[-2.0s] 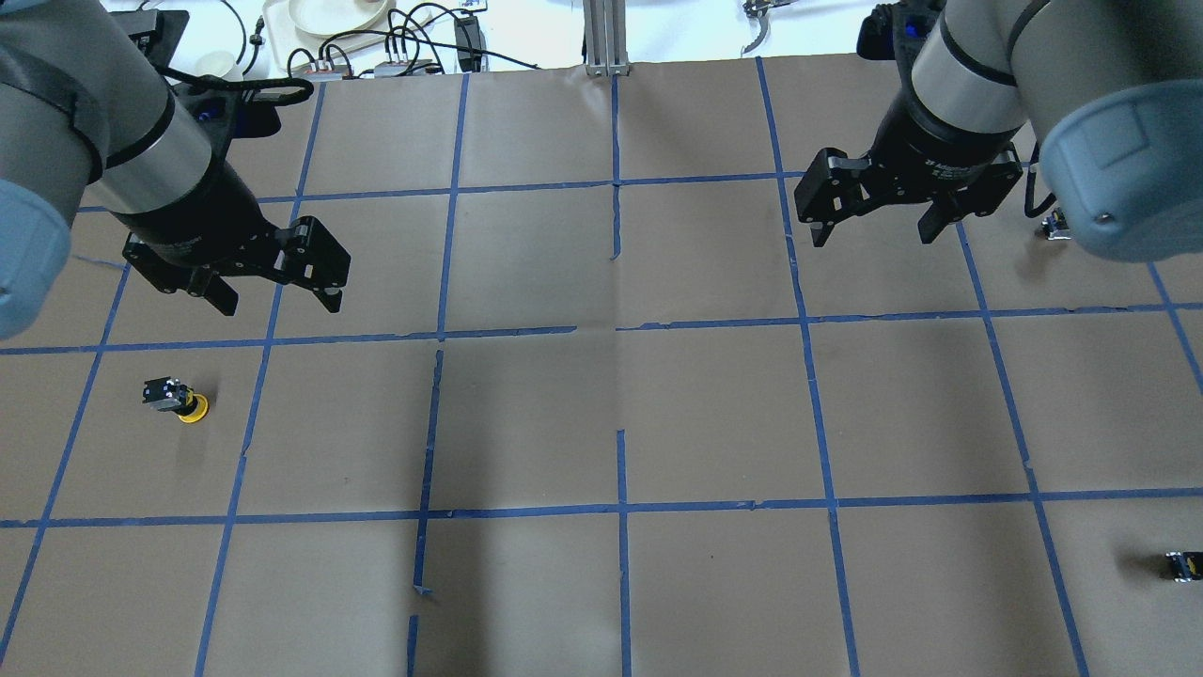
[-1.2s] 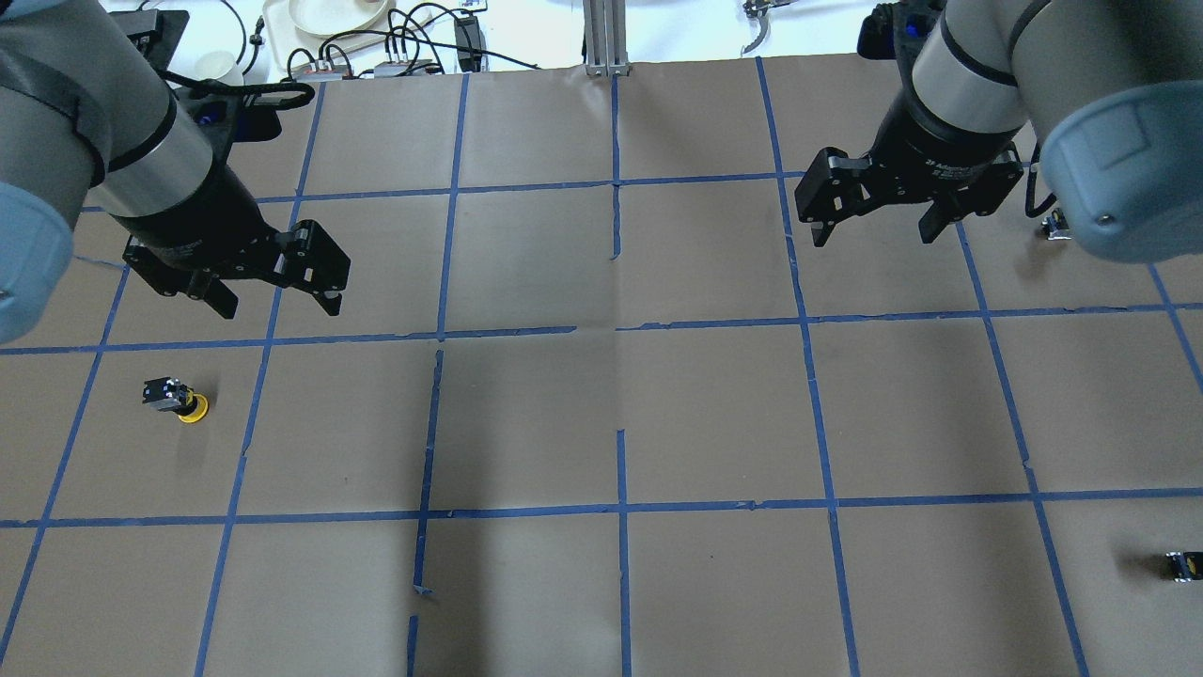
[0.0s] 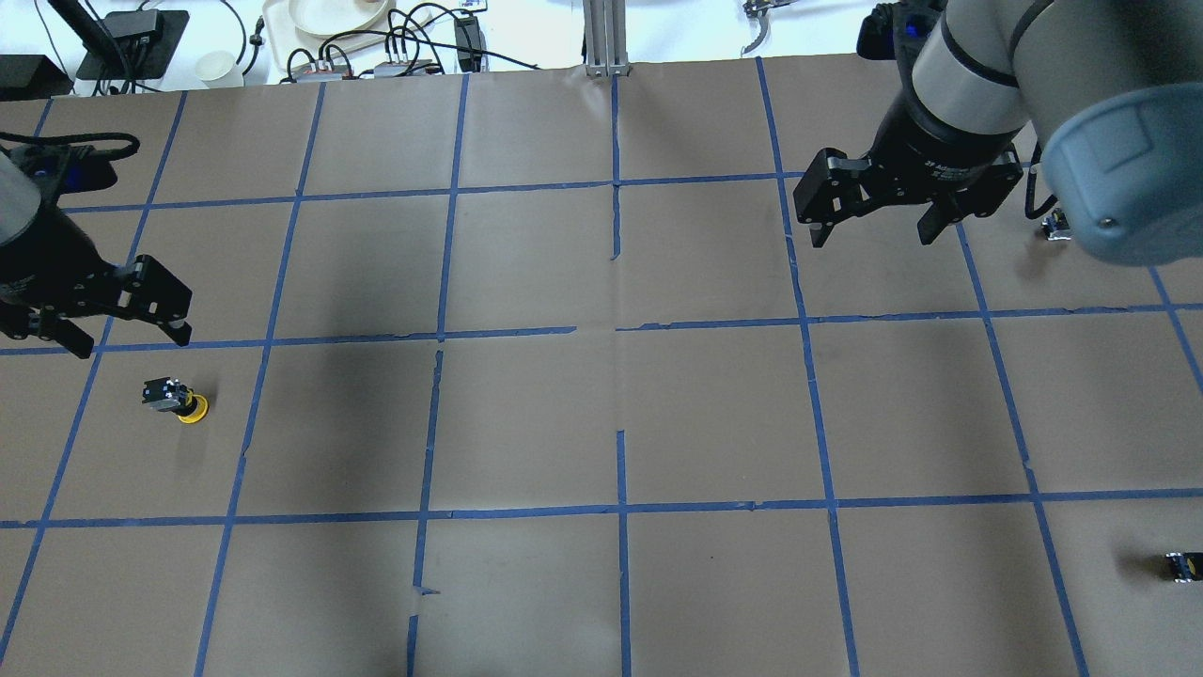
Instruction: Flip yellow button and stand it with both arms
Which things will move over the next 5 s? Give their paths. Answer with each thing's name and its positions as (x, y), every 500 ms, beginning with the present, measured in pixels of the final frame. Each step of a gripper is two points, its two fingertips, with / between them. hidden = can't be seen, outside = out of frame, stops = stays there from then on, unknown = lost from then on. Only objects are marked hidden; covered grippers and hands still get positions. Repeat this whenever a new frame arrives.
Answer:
yellow push button: (175, 399) (175, 399) (175, 399) (175, 399) (174, 400) (172, 402) (169, 407) (237, 367) (314, 321) (436, 251) (591, 182)
robot's left gripper: (94, 348)/(186, 337) (78, 370)/(156, 361) (104, 375)/(174, 367) (128, 392)/(190, 385) (127, 404)/(184, 399) (139, 407)/(176, 404) (141, 413)/(170, 411) (143, 394)/(173, 387) (251, 343)/(276, 324) (405, 273)/(417, 238) (581, 199)/(587, 155)
robot's right gripper: (819, 237)/(918, 236) (818, 239)/(917, 237) (817, 236)/(916, 235) (814, 231)/(912, 231) (816, 231)/(914, 230) (816, 231)/(915, 229) (815, 231)/(913, 230) (821, 229)/(920, 227) (872, 199)/(970, 206) (911, 151)/(985, 196) (941, 45)/(959, 143)

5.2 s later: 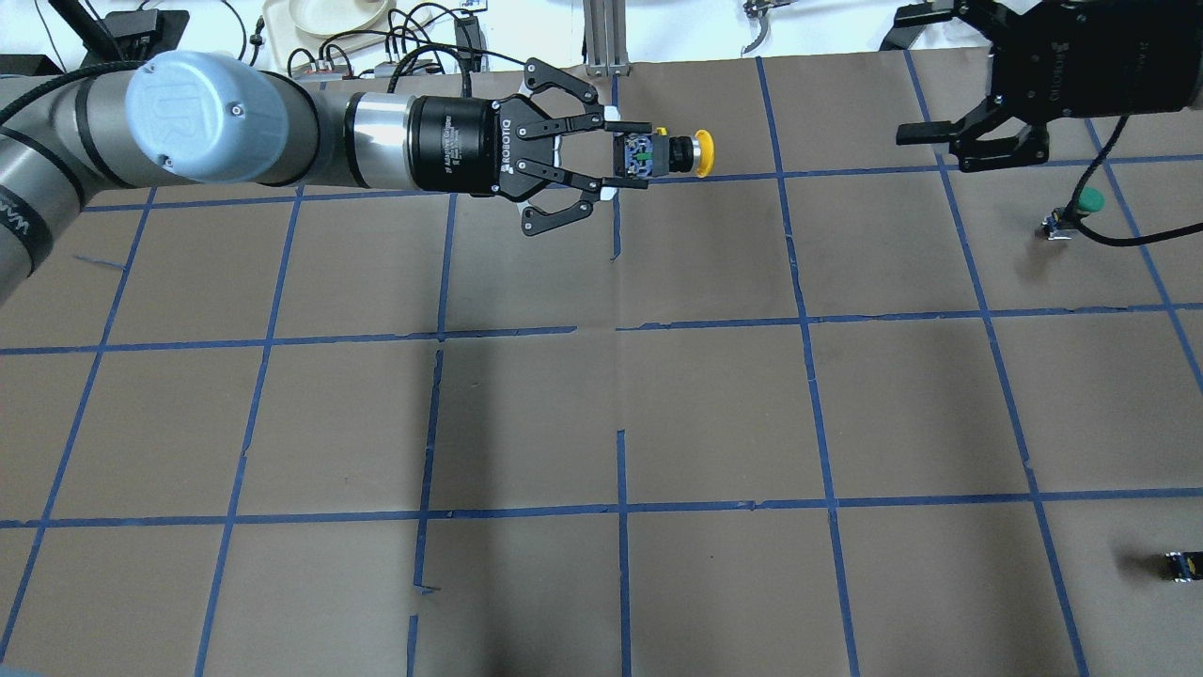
yellow push button: (665, 154) (725, 145) (737, 143) (748, 141) (750, 139) (762, 131) (861, 184) (965, 301) (1057, 355) (1141, 358) (1144, 378)
robot's left gripper: (648, 181)/(651, 134) (714, 169)/(716, 119) (732, 167)/(733, 116) (732, 166)/(734, 116) (733, 165)/(734, 114) (718, 186)/(721, 75) (587, 233)/(618, 135) (356, 282)/(430, 234) (208, 277)/(308, 264) (193, 273)/(298, 261) (197, 291)/(302, 280)
robot's right gripper: (895, 22)/(898, 130) (838, 55)/(841, 160) (775, 83)/(785, 180) (758, 110)/(766, 164) (758, 114)/(765, 159) (773, 102)/(780, 147) (873, 151)/(890, 184) (967, 275)/(1000, 288) (1058, 339)/(1094, 342) (1136, 337)/(1172, 334) (1144, 355)/(1180, 351)

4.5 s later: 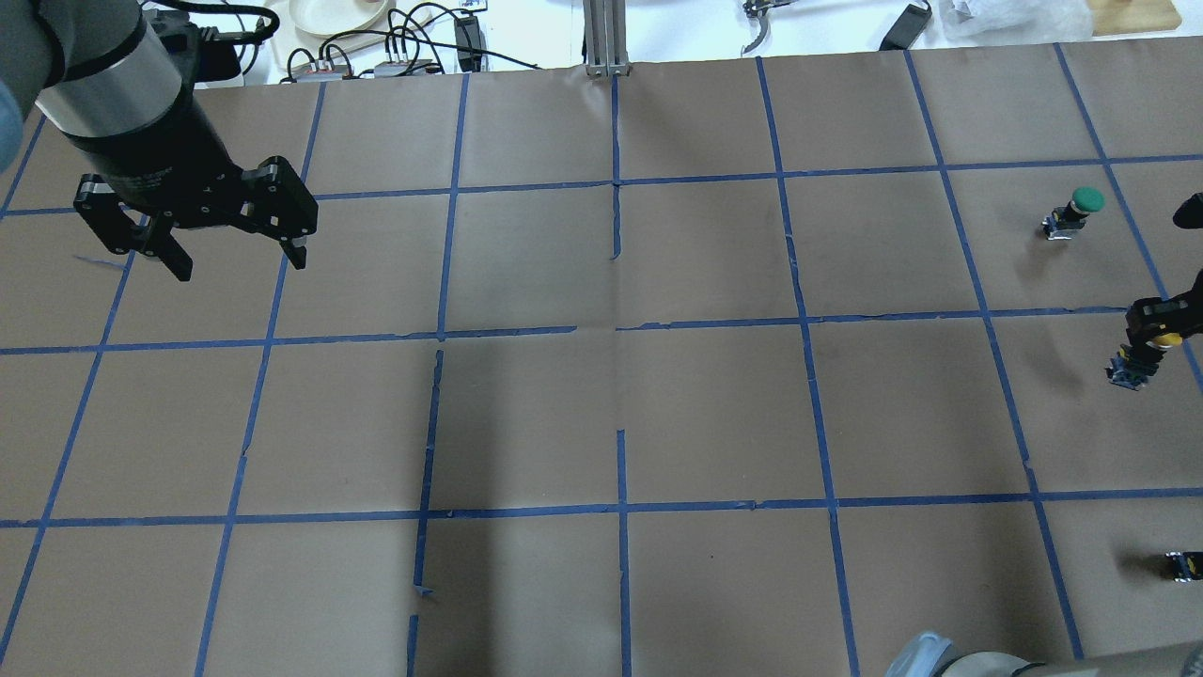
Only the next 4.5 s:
yellow push button: (1143, 357) (1144, 378) (1141, 391) stops
robot's left gripper: (193, 273)/(298, 262) (197, 293)/(303, 281) (259, 311)/(357, 303) stops
robot's right gripper: (1138, 336)/(1173, 334) (1144, 356)/(1180, 352) (1123, 364)/(1171, 358) (1122, 343)/(1201, 334) (1113, 245)/(1192, 236) (980, 177)/(1071, 173) (826, 189)/(924, 191) (803, 197)/(902, 198) stops

